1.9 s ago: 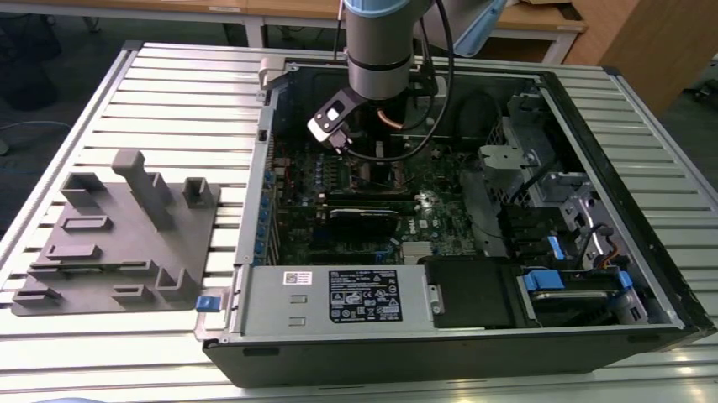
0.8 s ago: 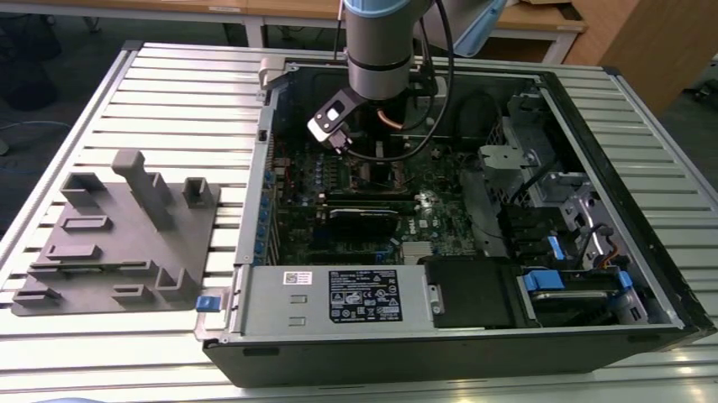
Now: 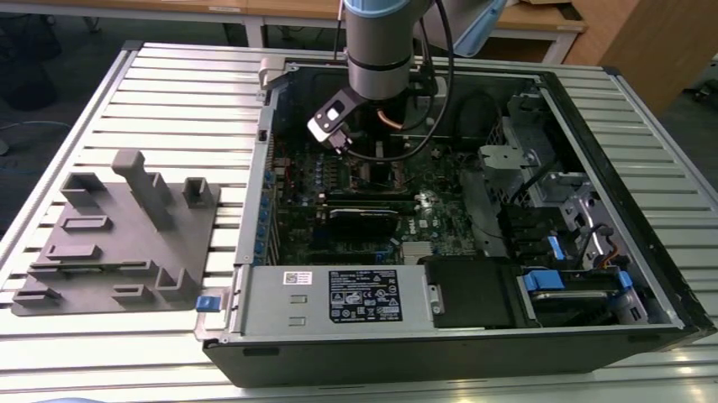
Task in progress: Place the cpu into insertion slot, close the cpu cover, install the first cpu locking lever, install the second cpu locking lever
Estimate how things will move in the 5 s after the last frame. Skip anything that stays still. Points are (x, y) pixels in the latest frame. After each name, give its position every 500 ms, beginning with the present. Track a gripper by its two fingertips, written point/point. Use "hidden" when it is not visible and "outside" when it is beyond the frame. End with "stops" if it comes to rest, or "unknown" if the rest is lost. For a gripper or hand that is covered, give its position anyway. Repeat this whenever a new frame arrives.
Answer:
gripper: (380, 194)/(378, 171) (380, 191)/(378, 168) (381, 187)/(379, 164) (381, 187)/(379, 163) (381, 187)/(379, 163) (381, 184)/(379, 167) (380, 179)/(380, 172) stops

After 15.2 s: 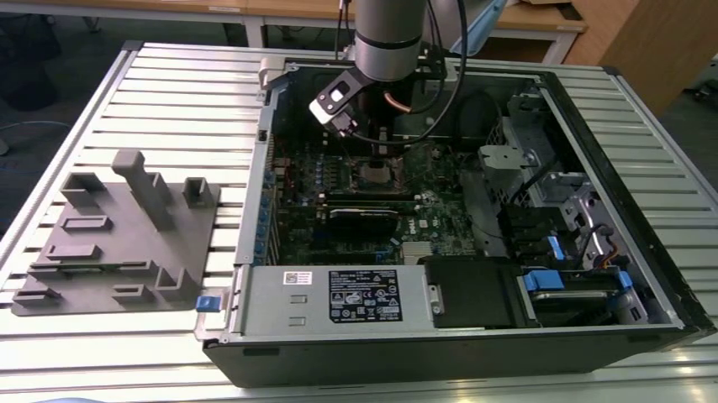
gripper: (379, 174)/(379, 174) (379, 173)/(379, 172) (379, 171)/(379, 171) (379, 171)/(379, 170) (380, 167)/(380, 167) (380, 164)/(380, 164) stops

